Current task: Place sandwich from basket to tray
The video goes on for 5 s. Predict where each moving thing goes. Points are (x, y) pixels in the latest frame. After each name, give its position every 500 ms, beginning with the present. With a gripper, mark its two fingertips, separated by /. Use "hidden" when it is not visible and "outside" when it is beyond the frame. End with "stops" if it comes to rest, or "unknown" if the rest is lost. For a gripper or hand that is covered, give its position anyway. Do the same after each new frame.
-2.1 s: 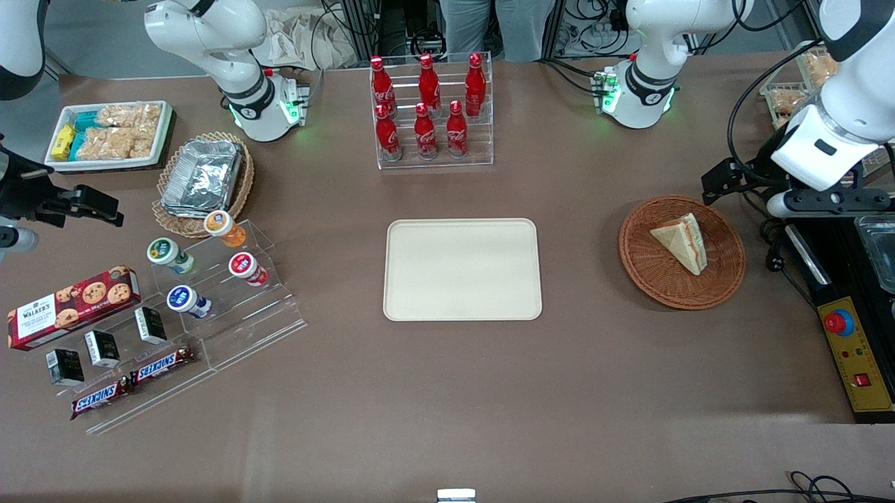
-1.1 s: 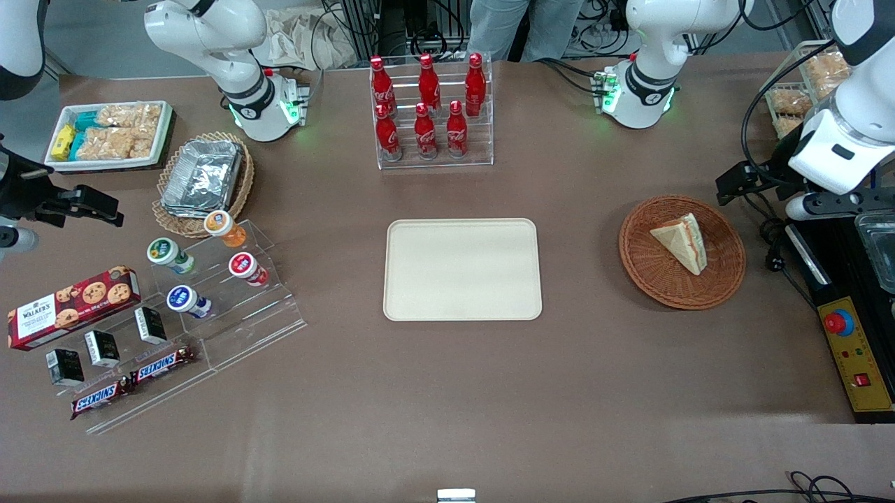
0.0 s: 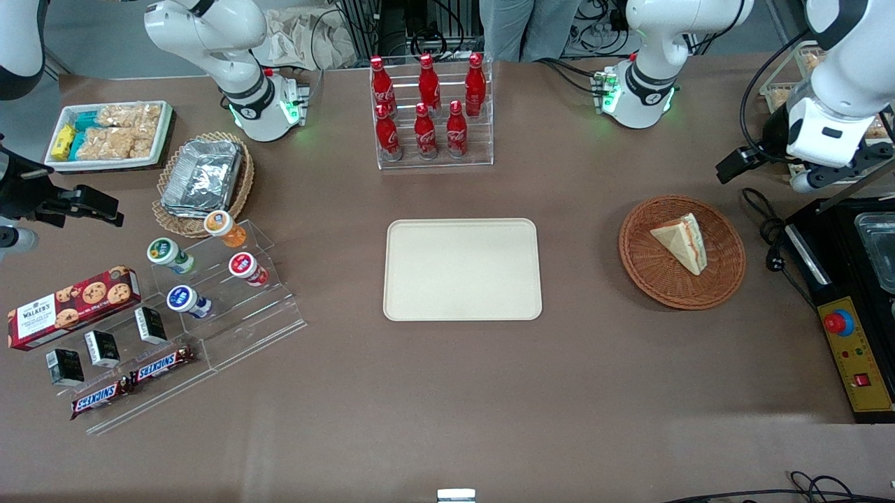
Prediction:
gripper: (723, 180)/(766, 161) (717, 186)/(756, 163) (719, 196)/(755, 172) (702, 210)/(735, 189) (691, 221)/(722, 199) (684, 228)/(713, 207) (684, 233)/(712, 211) (677, 236)/(704, 216) (671, 240)/(698, 220) (670, 240)/(694, 222) (675, 237)/(685, 229)

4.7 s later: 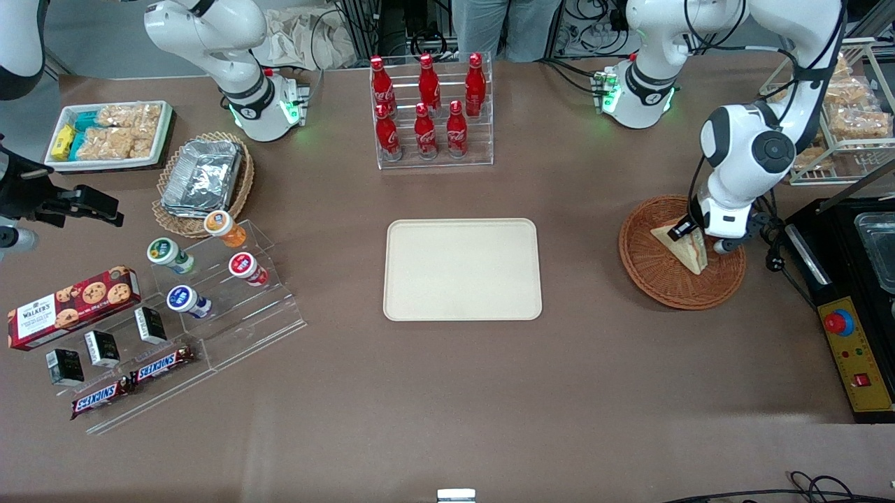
triangular sandwich: (684, 242) (685, 244) (699, 232) (708, 222) (674, 220) (618, 227) (562, 235) (533, 247) (522, 257) stops
gripper: (673, 238)/(688, 226) (677, 238)/(686, 230) (693, 221)/(699, 216) (703, 207)/(712, 204) (667, 203)/(677, 201) (606, 199)/(616, 199) (558, 207)/(568, 208) (529, 225)/(539, 225) (517, 240)/(526, 240) stops

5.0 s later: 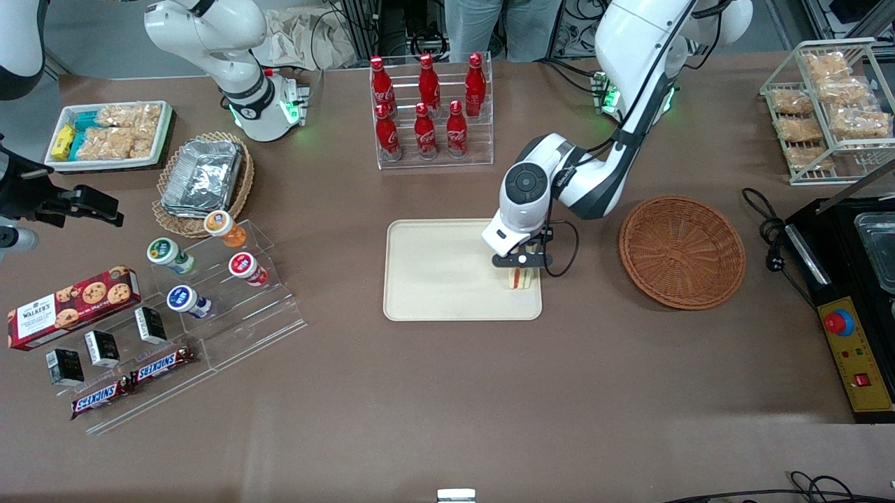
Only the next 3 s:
gripper: (516, 245)/(526, 245) (504, 245)/(538, 245) (501, 250)/(538, 249) (532, 260)/(576, 254) (571, 261)/(618, 254) (647, 242)/(698, 237) (685, 228)/(739, 225)

